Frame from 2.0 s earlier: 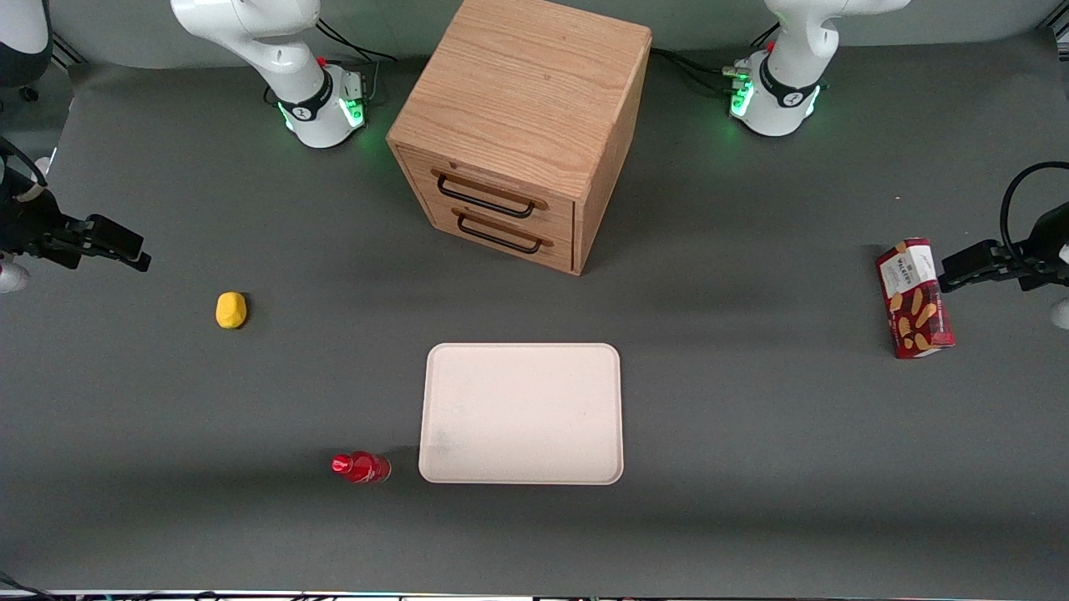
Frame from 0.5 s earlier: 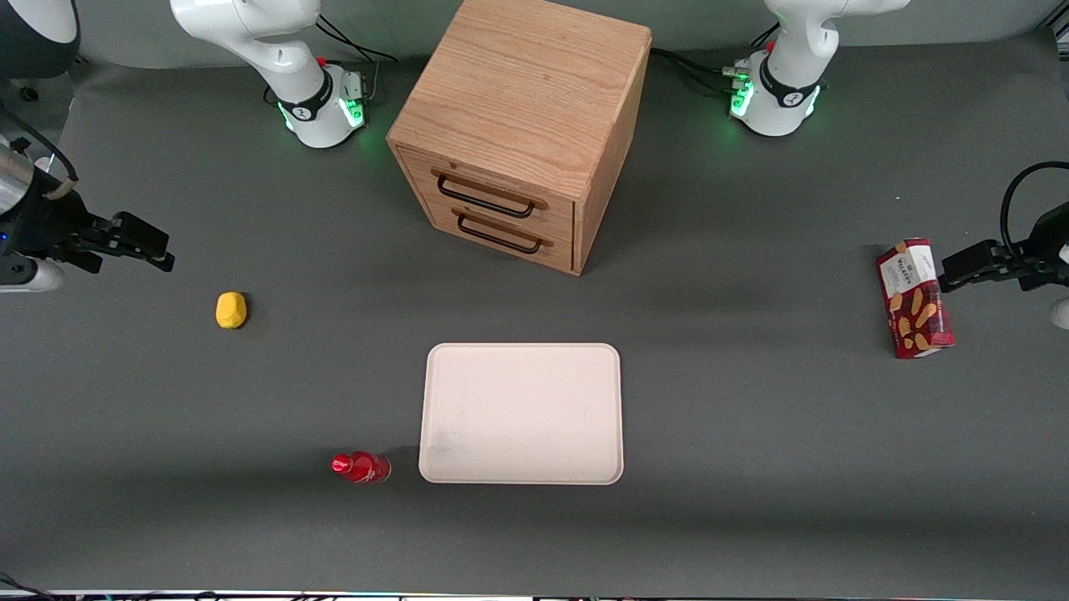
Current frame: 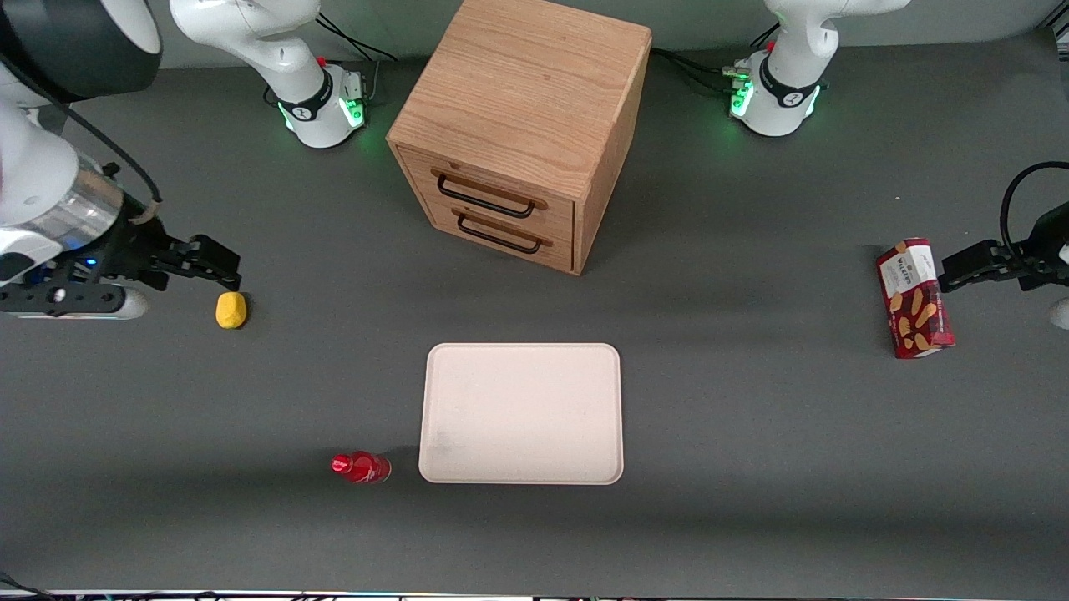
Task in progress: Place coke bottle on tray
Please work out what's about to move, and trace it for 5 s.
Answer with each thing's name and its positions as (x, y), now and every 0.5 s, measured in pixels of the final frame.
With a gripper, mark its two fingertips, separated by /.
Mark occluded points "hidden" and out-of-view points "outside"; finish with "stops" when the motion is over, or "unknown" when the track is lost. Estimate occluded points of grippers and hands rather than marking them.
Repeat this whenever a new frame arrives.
gripper: (169, 284)/(236, 285) (214, 299)/(281, 301) (241, 357)/(305, 360) (242, 401)/(301, 406) (242, 413)/(302, 417) (269, 440)/(326, 442) (291, 451)/(345, 453) (305, 456)/(356, 457) (313, 463)/(363, 462) (316, 462)/(366, 461) (327, 463)/(360, 462)

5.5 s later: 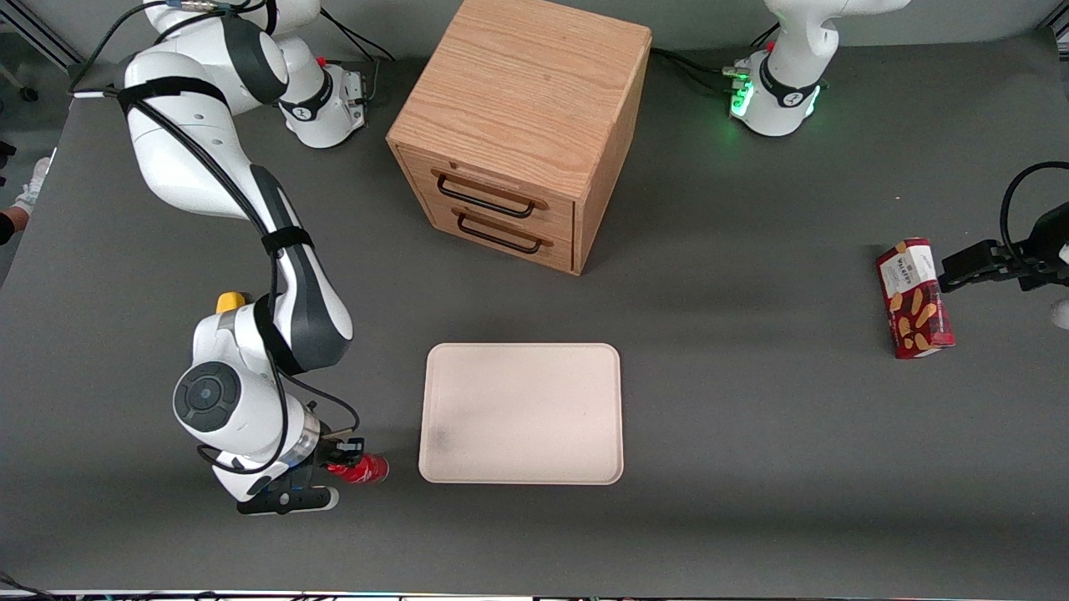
red coke bottle: (362, 467) (339, 446) (316, 424) (294, 401) (305, 368) (317, 335) (352, 321) (401, 343) (427, 389) (441, 415) (445, 419)
gripper: (334, 465)/(352, 463) (333, 464)/(350, 462) (308, 443)/(326, 442) (259, 393)/(281, 391) (218, 317)/(242, 315) (246, 304)/(270, 301) (325, 300)/(348, 298) (371, 331)/(393, 330) (407, 384)/(426, 384) (420, 410)/(438, 410) (424, 414)/(441, 415)

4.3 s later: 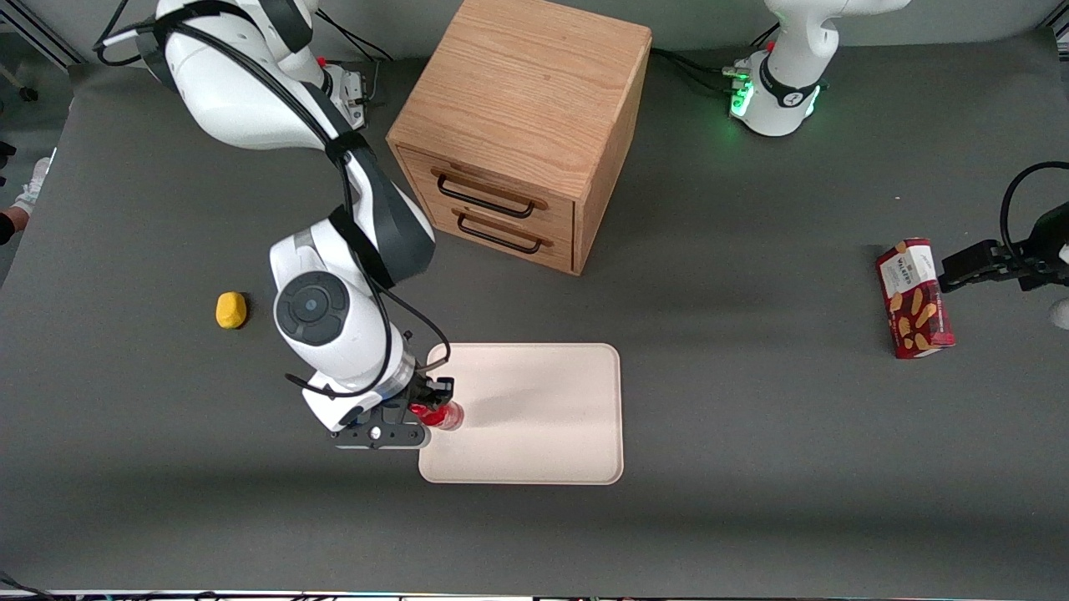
gripper: (416, 405)/(434, 405) (424, 415)/(441, 415) (425, 414)/(442, 414) (409, 413)/(456, 415) (394, 403)/(448, 406) (337, 323)/(400, 327) (260, 261)/(329, 266) (146, 253)/(215, 249) (113, 256)/(176, 251) (71, 254)/(133, 251) (79, 253)/(141, 252)

